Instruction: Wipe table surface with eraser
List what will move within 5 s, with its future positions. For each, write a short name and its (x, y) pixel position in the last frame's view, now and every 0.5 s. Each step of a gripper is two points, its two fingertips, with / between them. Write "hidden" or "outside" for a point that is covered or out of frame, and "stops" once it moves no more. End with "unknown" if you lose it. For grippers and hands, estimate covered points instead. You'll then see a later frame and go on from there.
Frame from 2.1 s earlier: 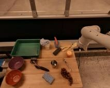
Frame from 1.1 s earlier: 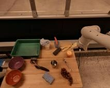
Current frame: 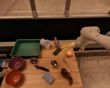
robot's right gripper: (68, 48)/(80, 50) (59, 46)/(70, 47) (61, 46)/(72, 48) (61, 48)/(71, 51) (51, 50)/(62, 50) (48, 51)/(58, 51) (50, 51)/(60, 51) (53, 51)/(62, 52) (52, 50)/(61, 51) (51, 51)/(60, 51) (51, 51)/(58, 52)

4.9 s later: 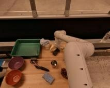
black eraser: (57, 52) (55, 53) (54, 53) (54, 53) (55, 54) (55, 54) (52, 54) (48, 55) (47, 59) (48, 57) (51, 56)
robot's right gripper: (51, 51)/(59, 52) (53, 51)/(56, 52) (52, 51)/(54, 51) (51, 55)/(52, 55) (51, 55)/(53, 55) (54, 53)/(56, 53) (52, 52)/(53, 52) (46, 54)/(47, 54) (46, 56)/(48, 56) (47, 55)/(49, 55) (51, 54)/(52, 54)

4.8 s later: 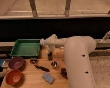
black eraser: (50, 56) (52, 55) (54, 54) (50, 51) (51, 53) (52, 56) (53, 58) (53, 56) (53, 55) (52, 55) (50, 57)
robot's right gripper: (49, 54)/(50, 54) (53, 54)/(54, 53) (54, 53)/(55, 53) (50, 49)/(51, 49) (46, 53)/(47, 53) (48, 58)/(50, 57) (53, 57)/(55, 56) (53, 56)/(55, 56) (52, 53)/(54, 53) (53, 52)/(54, 51) (48, 53)/(50, 53)

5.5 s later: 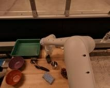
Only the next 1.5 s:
black eraser: (48, 59) (55, 56) (57, 53) (53, 52)
robot's right gripper: (47, 57)/(49, 56) (54, 55)/(55, 55) (57, 52)/(58, 52) (52, 51)/(54, 50)

